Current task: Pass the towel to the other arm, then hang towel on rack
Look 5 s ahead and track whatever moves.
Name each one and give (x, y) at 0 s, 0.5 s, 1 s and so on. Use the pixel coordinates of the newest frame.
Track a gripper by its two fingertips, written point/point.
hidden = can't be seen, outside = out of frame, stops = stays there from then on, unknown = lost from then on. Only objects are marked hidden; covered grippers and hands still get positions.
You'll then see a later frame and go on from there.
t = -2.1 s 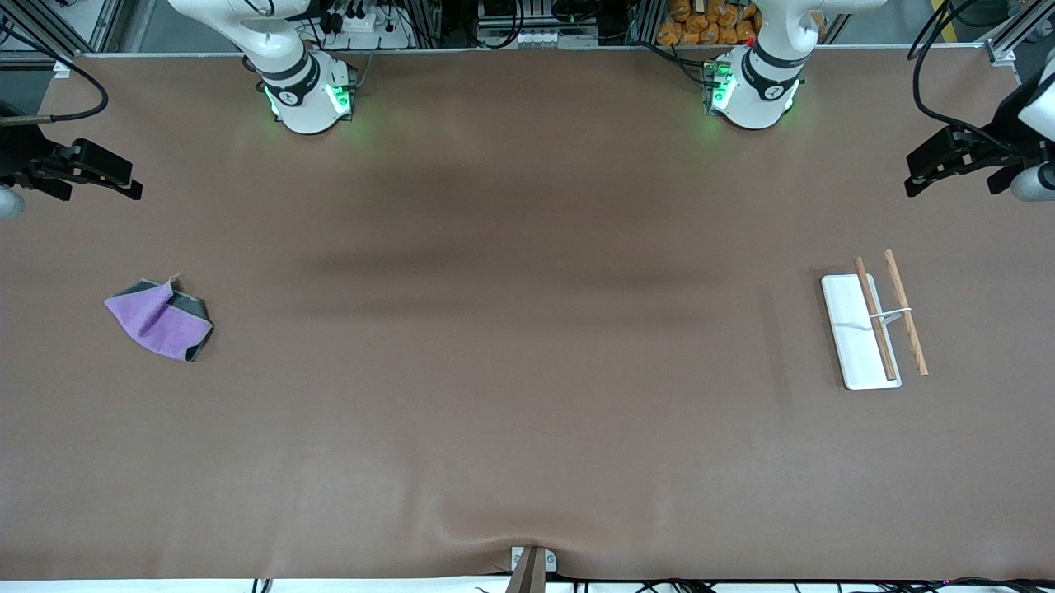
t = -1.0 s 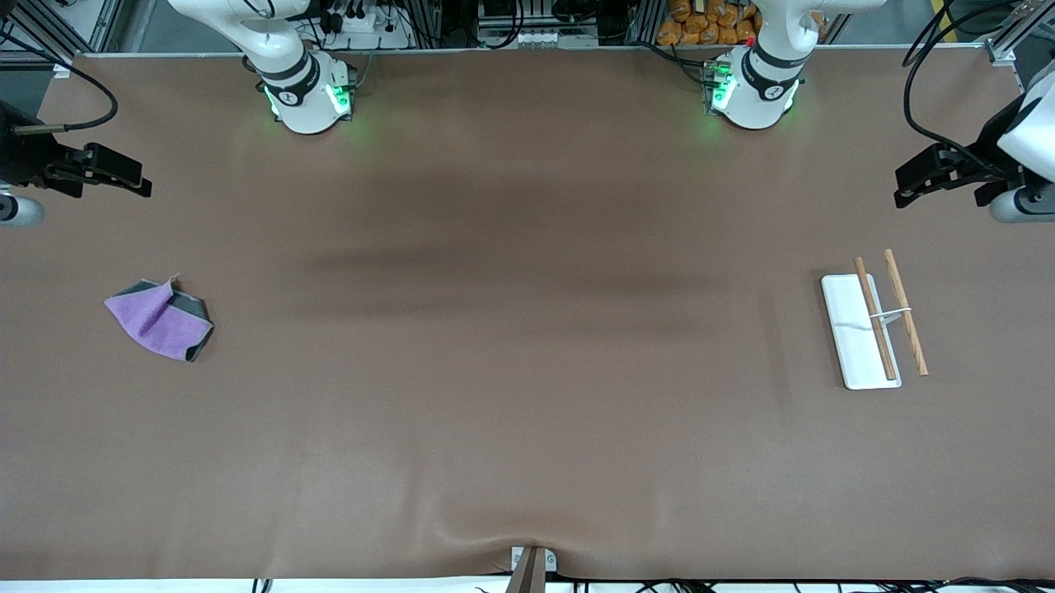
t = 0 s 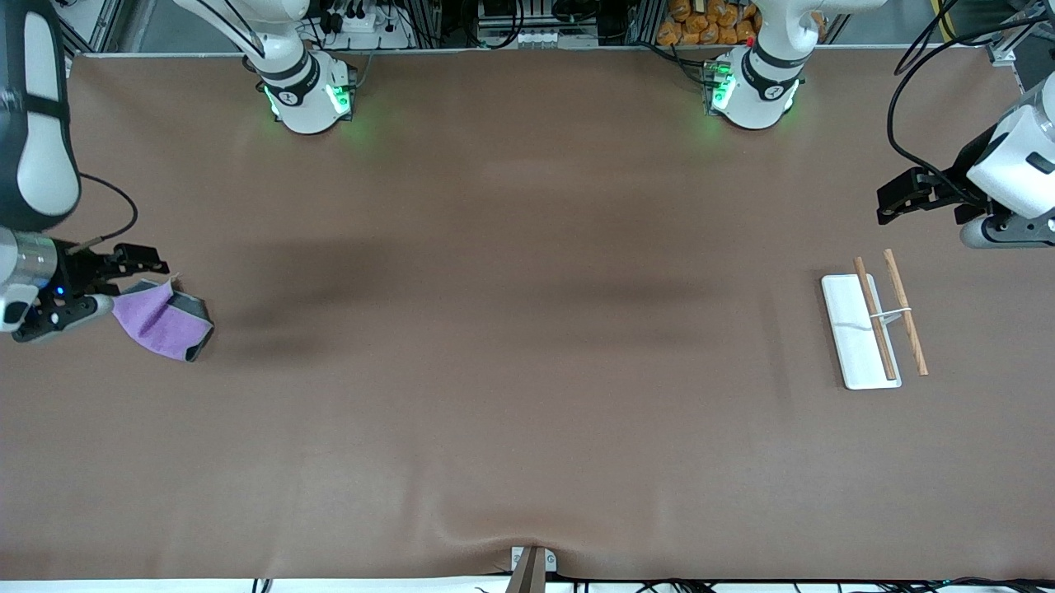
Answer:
purple and grey towel: (162, 320) (162, 320) (162, 320) (162, 320) (162, 320) (162, 320) (164, 320) (180, 321) (215, 325) (250, 326) (323, 304)
robot's left gripper: (883, 219)/(954, 217) (879, 225)/(949, 223) (871, 230)/(940, 229) (864, 232)/(932, 232) (863, 233)/(931, 232) (862, 233)/(929, 233) (862, 234)/(929, 233) (862, 235)/(929, 234) (861, 237)/(928, 237) stops
robot's right gripper: (118, 288)/(164, 267) (130, 331)/(168, 302) (154, 361)/(186, 327) (153, 372)/(183, 336) (166, 373)/(191, 342) (172, 370)/(195, 341) (186, 358)/(188, 355) (200, 353)/(201, 352) (213, 342)/(213, 341) (245, 318)/(246, 317) (296, 292)/(298, 291)

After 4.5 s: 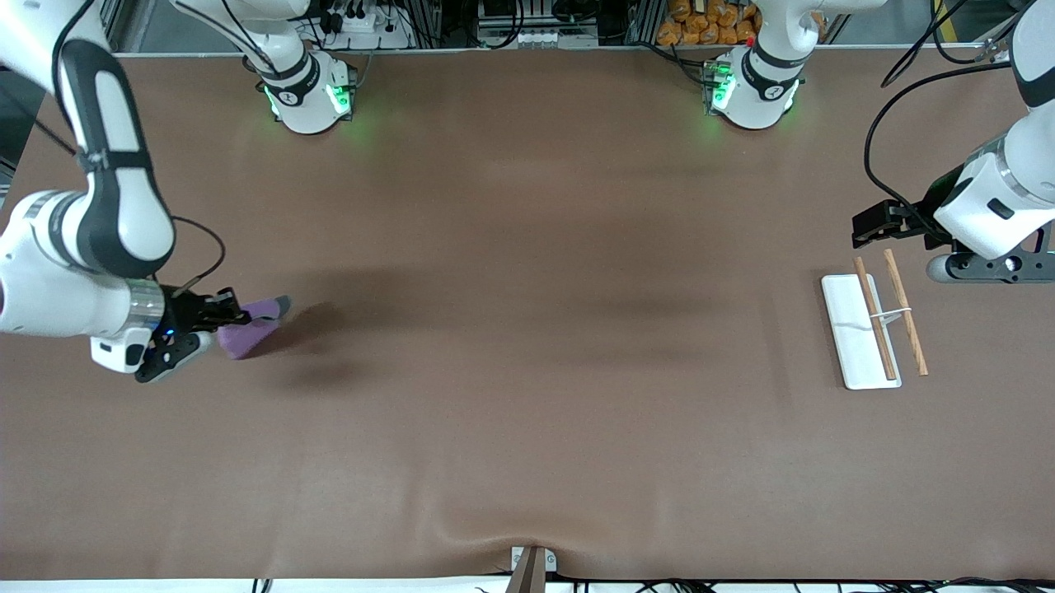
purple and grey towel: (251, 326) (325, 304) (399, 282) (472, 260) (515, 252) (566, 241) (580, 227) (580, 224) (581, 227) (619, 235) (728, 258)
robot's left gripper: (857, 242)/(923, 243) (858, 243)/(924, 243) (853, 241)/(918, 242) (803, 236)/(859, 229) (765, 232)/(814, 215) (696, 243)/(732, 208) (617, 251)/(639, 199) (592, 238)/(608, 183) (594, 223)/(600, 206) (628, 220)/(630, 217) (748, 251)/(749, 249)
robot's right gripper: (246, 317)/(247, 317) (297, 291)/(299, 291) (363, 268)/(365, 268) (460, 249)/(461, 249) (507, 232)/(508, 233) (560, 219)/(561, 220) (578, 206)/(579, 207) (582, 205)/(583, 206) (582, 205)/(583, 206) (578, 203)/(586, 211) (539, 198)/(568, 231)

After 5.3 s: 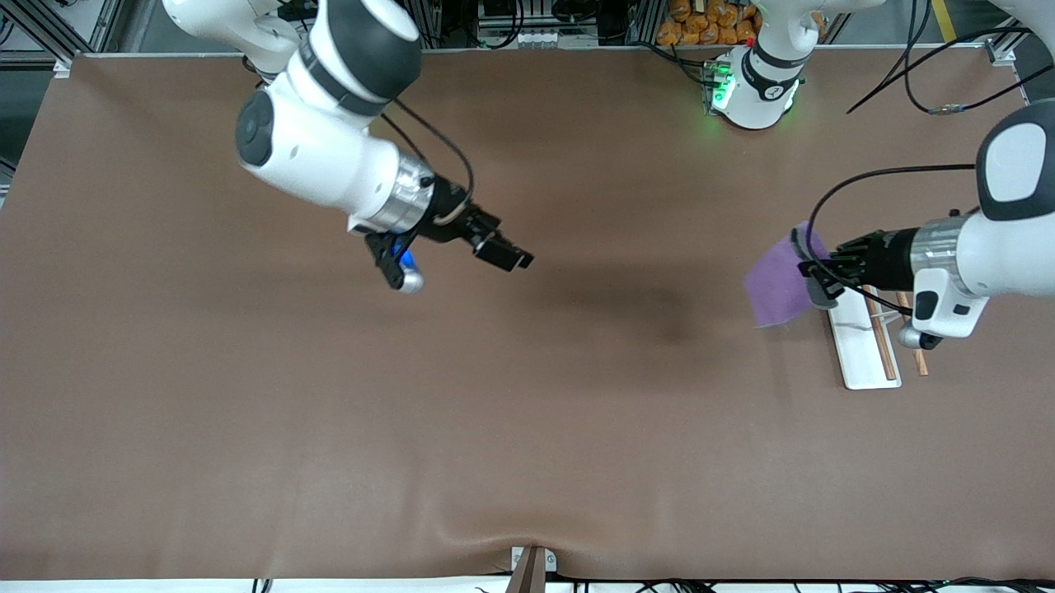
purple and grey towel: (788, 277) (837, 283) (857, 290) (873, 293) (878, 298) (885, 300) (891, 301) (882, 304) (874, 306) stops
robot's left gripper: (802, 268)/(804, 267) (857, 271)/(859, 270) (876, 280)/(878, 280) (895, 281)/(897, 280) (904, 290)/(906, 290) (919, 293)/(920, 293) (930, 291)/(932, 291) (921, 294)/(935, 294) (926, 293)/(950, 295) (970, 274)/(1009, 281) (979, 239)/(1030, 243)
robot's right gripper: (497, 227)/(528, 260) (385, 271)/(425, 291) (266, 308)/(314, 310) (141, 318)/(196, 305) (74, 248)/(132, 236) (79, 205)/(141, 196) (57, 225)/(123, 217) (55, 225)/(121, 216) (70, 220)/(136, 218) stops

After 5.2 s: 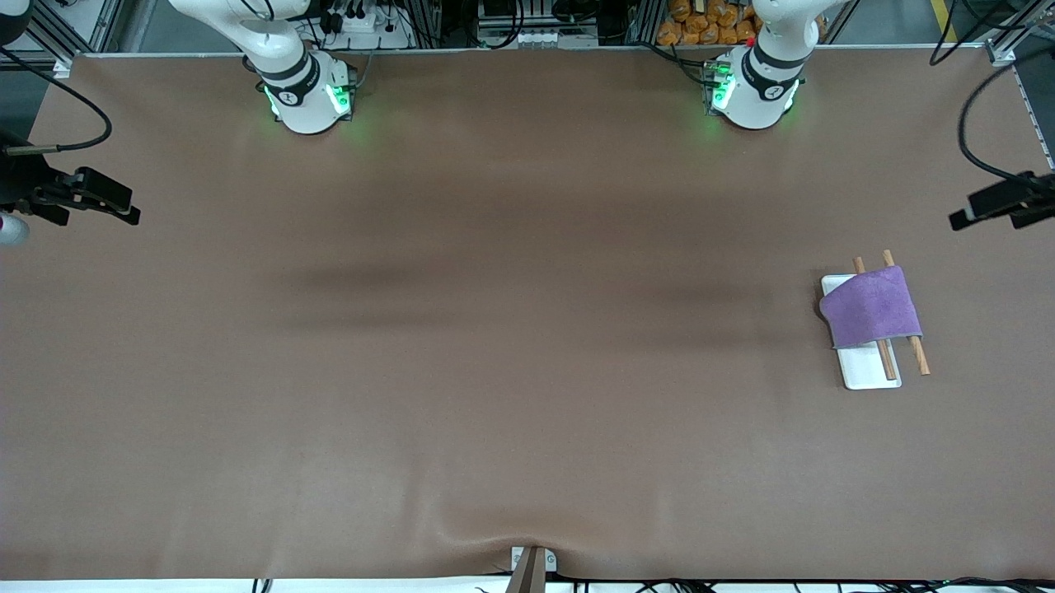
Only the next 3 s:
robot's left gripper: (954, 224)/(1010, 222) (915, 216)/(982, 210) (915, 214)/(985, 211) (909, 215)/(984, 213) (923, 204)/(998, 199) (895, 174)/(969, 168) (881, 162)/(953, 156)

